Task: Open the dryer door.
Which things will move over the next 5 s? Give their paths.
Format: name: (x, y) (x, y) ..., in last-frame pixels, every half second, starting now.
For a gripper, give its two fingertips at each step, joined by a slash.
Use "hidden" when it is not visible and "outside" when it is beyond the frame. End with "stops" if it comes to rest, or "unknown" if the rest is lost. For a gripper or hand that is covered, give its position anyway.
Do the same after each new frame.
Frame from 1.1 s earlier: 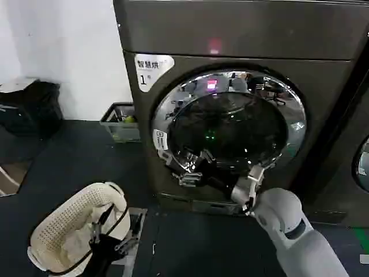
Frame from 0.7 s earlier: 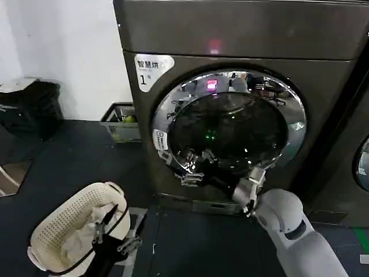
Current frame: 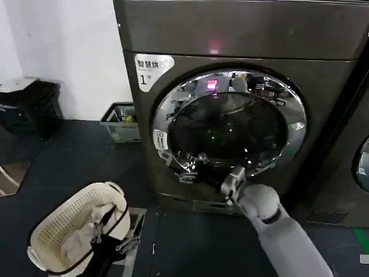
round glass dryer door: (229, 124) (229, 124) (229, 125) (228, 129) (227, 138) (228, 150) (237, 167) (243, 175) (254, 181) (291, 201) (324, 207)
left gripper: (116, 205)/(144, 215) (115, 205)/(143, 215) (118, 208)/(145, 217) (114, 206)/(141, 213) (99, 193)/(126, 199) (99, 171)/(123, 178) (124, 164)/(143, 176) (159, 171)/(174, 192) (190, 188)/(202, 218) (220, 204)/(230, 233) (249, 205)/(261, 236)
right gripper: (168, 167)/(186, 148) (158, 160)/(177, 143) (153, 158)/(172, 141) (152, 170)/(168, 148) (156, 197)/(165, 165) (167, 229)/(171, 188) (191, 264)/(191, 219) (222, 263)/(220, 221) (257, 236)/(263, 202) outside outside

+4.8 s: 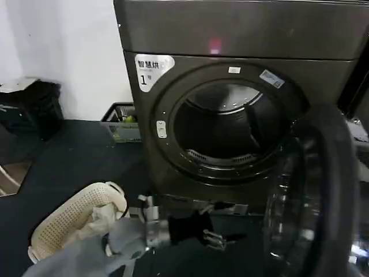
round glass dryer door: (314, 208) (338, 205) (350, 198) (355, 193) (357, 181) (357, 171) stops
left gripper: (235, 205)/(247, 235) (269, 204)/(281, 236) (295, 200)/(308, 233) (313, 187)/(330, 217) (318, 176)/(338, 203) (300, 164)/(317, 191) (258, 160)/(274, 188) (217, 156)/(231, 186) (174, 170)/(186, 197) (124, 182)/(134, 207) (88, 190)/(93, 215)

